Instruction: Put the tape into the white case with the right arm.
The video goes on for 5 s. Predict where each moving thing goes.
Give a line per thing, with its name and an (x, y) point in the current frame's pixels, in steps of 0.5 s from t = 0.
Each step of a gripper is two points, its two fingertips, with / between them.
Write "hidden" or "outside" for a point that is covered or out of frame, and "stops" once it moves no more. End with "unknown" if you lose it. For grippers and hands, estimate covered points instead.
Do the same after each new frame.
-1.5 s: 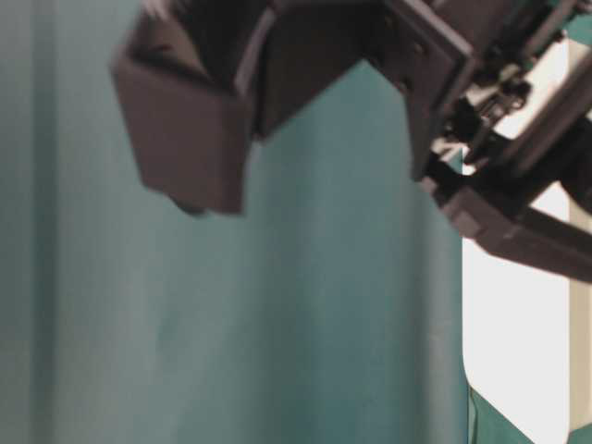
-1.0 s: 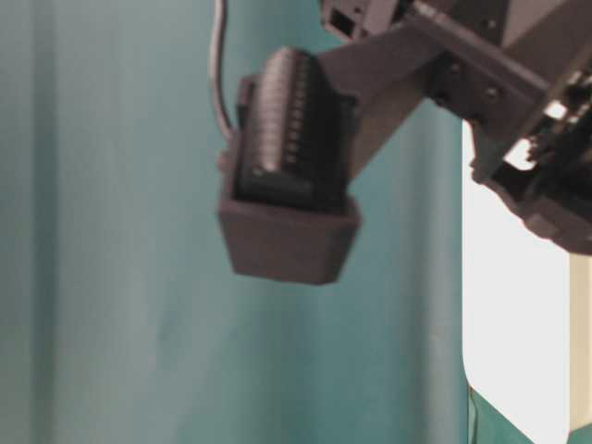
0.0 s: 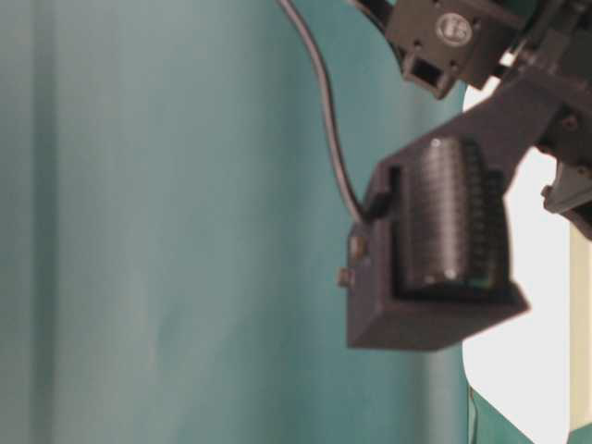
red tape roll: hidden hidden hidden hidden (538, 266) (491, 247) (496, 183) (510, 152) (539, 136) (558, 135) (558, 135)
robot's right gripper: outside outside outside outside (531, 274)/(526, 270) (462, 242)/(458, 238) (476, 186)/(473, 182) (499, 143)/(495, 140) (514, 137)/(498, 127) (518, 90)/(494, 80) outside

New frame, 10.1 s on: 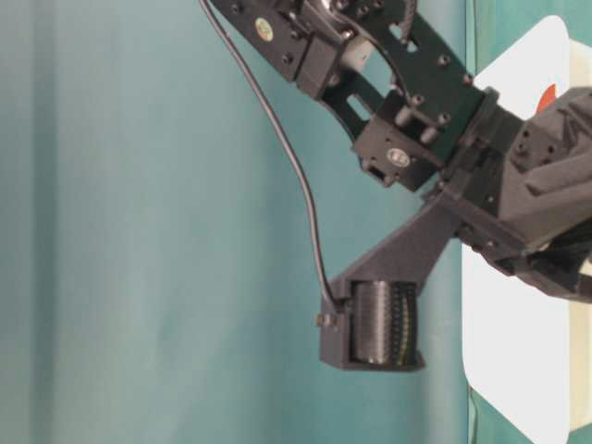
white tape roll: hidden hidden hidden hidden (474, 289) (461, 273) (489, 237) (517, 235) (524, 235) stops
robot's right gripper: outside outside (567, 335)/(559, 331) (507, 317)/(502, 312) (457, 277)/(454, 272) (441, 268)/(439, 263) (467, 232)/(464, 227) (480, 238)/(459, 210) (473, 175)/(452, 153) (478, 44)/(457, 34) outside

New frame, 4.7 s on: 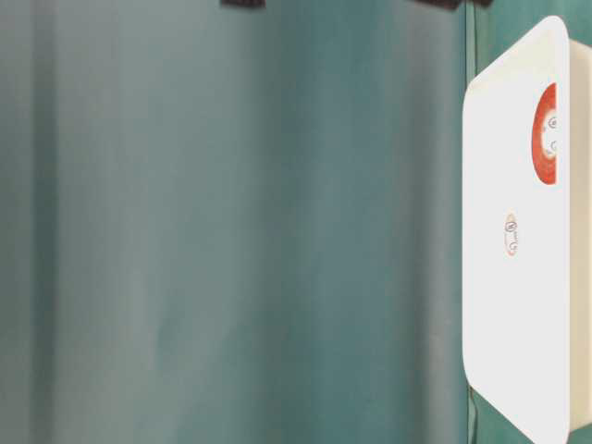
robot's right gripper: (479, 2)/outside outside outside outside outside outside/(565, 27) outside/(574, 229) outside/(585, 404) outside outside outside

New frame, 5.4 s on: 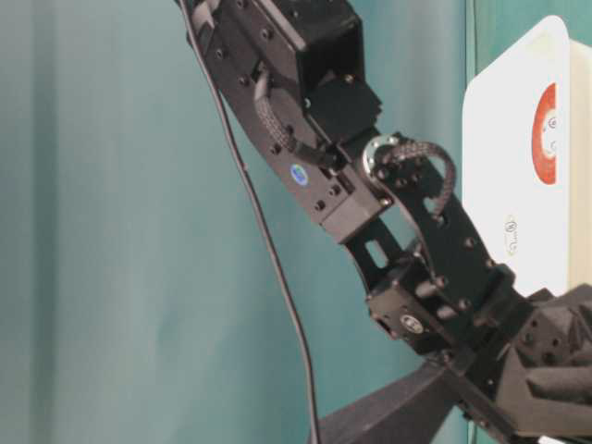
yellow tape roll: hidden hidden hidden hidden hidden hidden (462, 417) (455, 386) (463, 337) (476, 328) (528, 323)
robot's right gripper: outside outside outside outside outside outside (460, 422)/(455, 416) (464, 398)/(460, 392) (465, 339)/(461, 334) (465, 336)/(460, 331) (488, 345)/(456, 310)

